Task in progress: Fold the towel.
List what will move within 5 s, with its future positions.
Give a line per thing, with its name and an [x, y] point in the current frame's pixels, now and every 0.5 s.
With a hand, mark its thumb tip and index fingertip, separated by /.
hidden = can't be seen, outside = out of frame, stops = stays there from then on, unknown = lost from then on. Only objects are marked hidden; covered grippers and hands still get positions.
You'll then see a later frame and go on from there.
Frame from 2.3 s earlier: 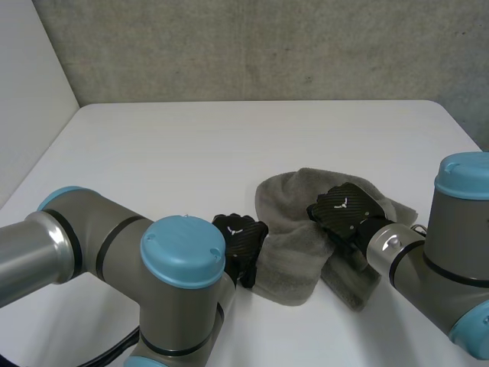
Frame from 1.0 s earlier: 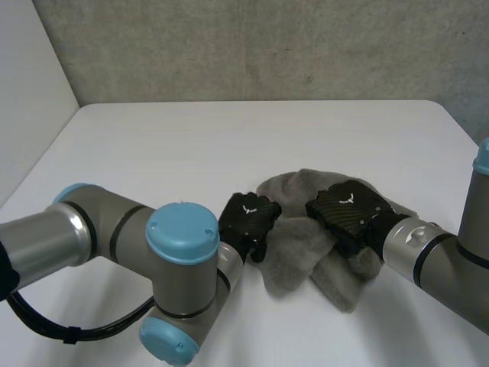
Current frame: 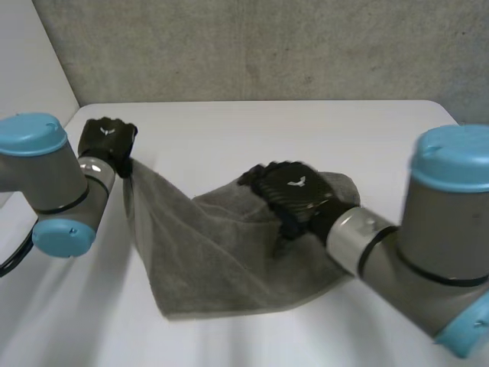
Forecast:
gray towel: [233, 243] [236, 234] [237, 231] [237, 230] [237, 226] [251, 190] [264, 158] [246, 80] [254, 168] [255, 180] [256, 189]
left robot hand: [125, 173]/[131, 153] [125, 191]/[137, 134] [139, 261]/[167, 195] [149, 292]/[173, 248] [151, 273]/[169, 246] [138, 187]/[150, 158] [117, 128]/[135, 98] [103, 19]/[122, 4] [131, 194]/[147, 168] [128, 215]/[147, 188] [125, 232]/[147, 204]
right robot hand: [281, 243]/[241, 182] [342, 267]/[306, 207] [363, 267]/[339, 232] [362, 260]/[343, 234] [364, 258]/[344, 232] [373, 180]/[351, 150] [413, 138]/[382, 106] [403, 19]/[384, 2] [370, 206]/[341, 179] [384, 232]/[358, 206] [393, 255]/[369, 225]

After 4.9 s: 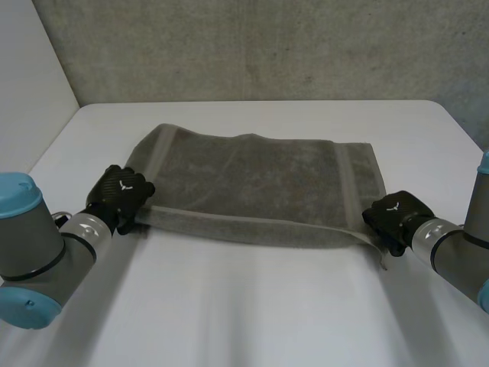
gray towel: [256, 189] [256, 190] [255, 189] [254, 184] [254, 180] [254, 178] [267, 174] [274, 169] [271, 169] [270, 173] [268, 177]
left robot hand: [125, 231]/[147, 203] [126, 234]/[149, 205] [125, 234]/[147, 204] [120, 229]/[137, 199] [111, 221]/[127, 192] [99, 211]/[116, 183] [74, 179]/[93, 146] [87, 136]/[105, 106] [94, 131]/[111, 102] [75, 149]/[94, 117] [57, 168]/[77, 132]
right robot hand: [395, 253]/[372, 228] [383, 261]/[356, 215] [382, 256]/[355, 205] [398, 230]/[378, 197] [409, 213]/[391, 186] [418, 202]/[398, 173] [455, 167]/[429, 132] [441, 133]/[415, 102] [428, 132]/[402, 102] [445, 145]/[416, 110] [463, 158]/[431, 118]

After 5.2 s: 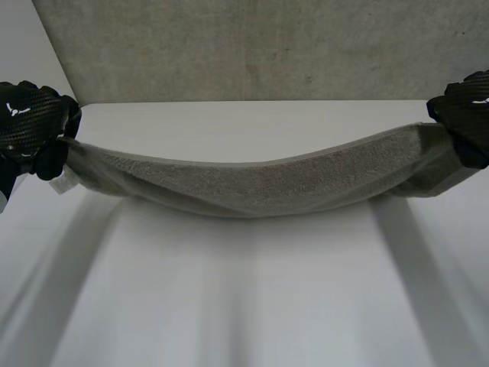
gray towel: [267, 179] [271, 192] [274, 215] [274, 224] [273, 222] [280, 222] [301, 224] [312, 228] [302, 229] [292, 230] [286, 231]
left robot hand: [50, 175]/[70, 138] [52, 182]/[73, 146] [99, 196]/[115, 169] [125, 198]/[141, 156] [129, 207]/[150, 141] [132, 226]/[156, 156] [131, 221]/[153, 150] [144, 215]/[169, 146] [183, 224]/[217, 162] [221, 233]/[266, 178] [237, 243]/[277, 204]
right robot hand: [470, 163]/[437, 121] [478, 182]/[441, 142] [442, 198]/[413, 170] [421, 197]/[395, 158] [423, 213]/[395, 159] [437, 243]/[411, 203] [421, 204]/[398, 176] [375, 170]/[350, 137] [372, 207]/[348, 175] [369, 243]/[346, 212] [368, 264]/[345, 234]

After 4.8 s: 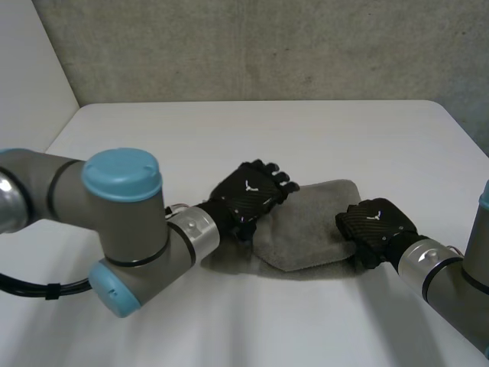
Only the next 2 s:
gray towel: [287, 231] [285, 231] [281, 230] [269, 230] [260, 228]
left robot hand: [244, 239]/[296, 187] [223, 254]/[252, 224] [185, 266]/[215, 221] [148, 216]/[172, 140] [148, 203]/[169, 126]
right robot hand: [367, 265]/[345, 235] [370, 263]/[346, 233] [362, 256]/[338, 226] [307, 236]/[282, 204] [218, 250]/[201, 228]

